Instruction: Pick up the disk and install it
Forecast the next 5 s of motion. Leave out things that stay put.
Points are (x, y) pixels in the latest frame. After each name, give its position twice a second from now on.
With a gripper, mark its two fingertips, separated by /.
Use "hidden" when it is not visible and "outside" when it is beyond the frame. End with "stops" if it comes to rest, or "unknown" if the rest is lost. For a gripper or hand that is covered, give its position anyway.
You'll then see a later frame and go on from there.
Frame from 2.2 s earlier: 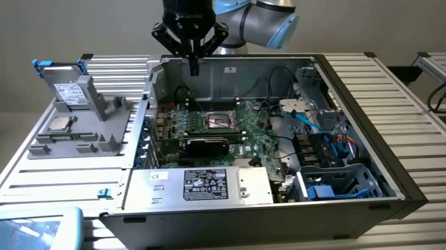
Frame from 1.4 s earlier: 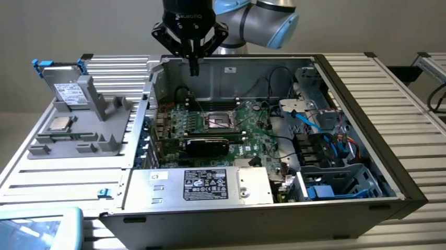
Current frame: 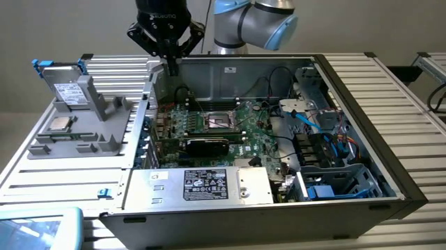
gripper: (175, 74)/(175, 74) (163, 73)/(163, 73) (151, 73)/(151, 73) (139, 73)/(139, 73) (127, 73)/(127, 73) (116, 73)/(115, 73) (106, 72)/(105, 72) (100, 69)/(99, 69) (93, 66)/(93, 66) (91, 63)/(91, 63) (88, 60)/(87, 60)

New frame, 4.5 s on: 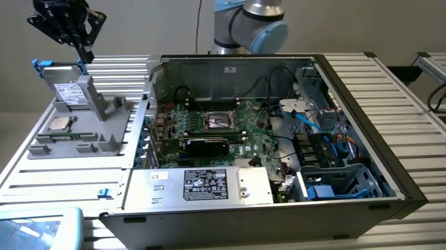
gripper: (91, 63)/(91, 63) (88, 60)/(87, 60) (82, 58)/(81, 58) (75, 57)/(74, 57) (67, 56)/(67, 56) (61, 55)/(61, 55) (59, 53)/(59, 53) (57, 52)/(57, 52) (55, 51)/(54, 51) (51, 49)/(51, 49) (47, 48)/(47, 48)

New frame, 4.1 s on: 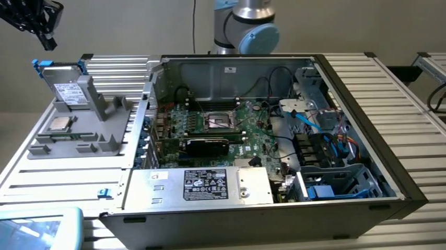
gripper: (54, 51)/(54, 50) (50, 49)/(50, 49) (47, 48)/(47, 48) (45, 48)/(44, 48) (44, 47)/(44, 47) (44, 45)/(44, 45) (40, 45)/(40, 45) stops

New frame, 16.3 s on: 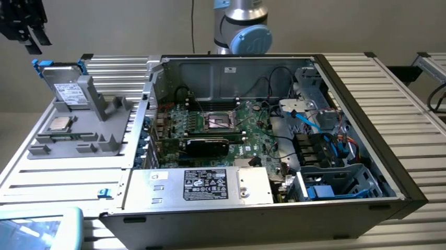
gripper: (48, 48)/(39, 56) (47, 49)/(39, 57) (47, 49)/(38, 58) (47, 51)/(39, 59) (49, 53)/(41, 61) (49, 54)/(41, 63) (51, 57)/(42, 67) (54, 60)/(45, 70) (55, 63)/(47, 74) (57, 66)/(49, 77) (59, 69)/(51, 80)

